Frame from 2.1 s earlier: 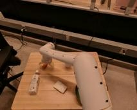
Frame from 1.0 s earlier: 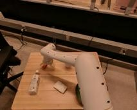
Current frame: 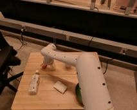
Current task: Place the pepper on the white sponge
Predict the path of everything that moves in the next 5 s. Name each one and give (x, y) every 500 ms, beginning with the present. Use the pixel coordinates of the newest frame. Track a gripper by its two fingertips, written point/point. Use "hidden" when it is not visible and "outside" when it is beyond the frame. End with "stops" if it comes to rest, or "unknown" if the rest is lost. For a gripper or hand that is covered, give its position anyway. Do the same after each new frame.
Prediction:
small red pepper: (44, 67) (44, 67) (44, 67) (45, 66) (45, 66) (45, 66) (46, 65) (46, 64) (46, 64) (47, 64) (48, 64)
robot's right gripper: (54, 69)/(42, 67) (52, 68)/(40, 66) (51, 67)/(39, 66) (49, 67)/(44, 66) (47, 66)/(46, 66) (47, 66)/(46, 66) (47, 65)/(46, 65) (48, 65)/(47, 65) (48, 65)/(47, 65) (49, 65)/(48, 65) (50, 65)/(49, 65)

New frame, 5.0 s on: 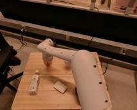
small red pepper: (48, 64) (48, 64) (48, 64) (48, 64) (48, 65) (48, 65) (49, 65) (49, 66) (50, 66) (50, 67) (51, 67)
robot's right gripper: (50, 65)/(49, 65) (50, 65)/(49, 65) (50, 65)/(49, 65) (50, 66)/(49, 66) (50, 66)/(49, 66) (50, 66)/(49, 66) (51, 66)/(50, 66) (51, 67)/(50, 67) (52, 67)/(51, 67) (52, 67)/(51, 67) (53, 68)/(52, 68)

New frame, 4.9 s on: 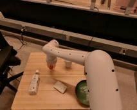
small red pepper: (51, 67) (52, 68) (52, 68) (53, 69) (53, 70) (54, 71) (55, 72) (56, 74) (56, 75) (57, 76) (57, 78)
robot's right gripper: (53, 68)/(52, 68) (53, 68)/(52, 68) (54, 69)/(53, 69) (54, 69)/(53, 69) (55, 70)/(54, 70) (56, 72)/(55, 72) (57, 73)/(56, 73) (57, 74)/(56, 74) (58, 75)/(57, 75) (58, 76)/(57, 76) (59, 77)/(58, 77)

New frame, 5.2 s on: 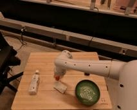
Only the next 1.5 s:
small red pepper: (57, 78) (58, 79) (58, 80) (58, 81)
robot's right gripper: (59, 78)/(58, 78) (59, 79)/(58, 79) (60, 80)/(59, 80) (60, 81)/(59, 81)

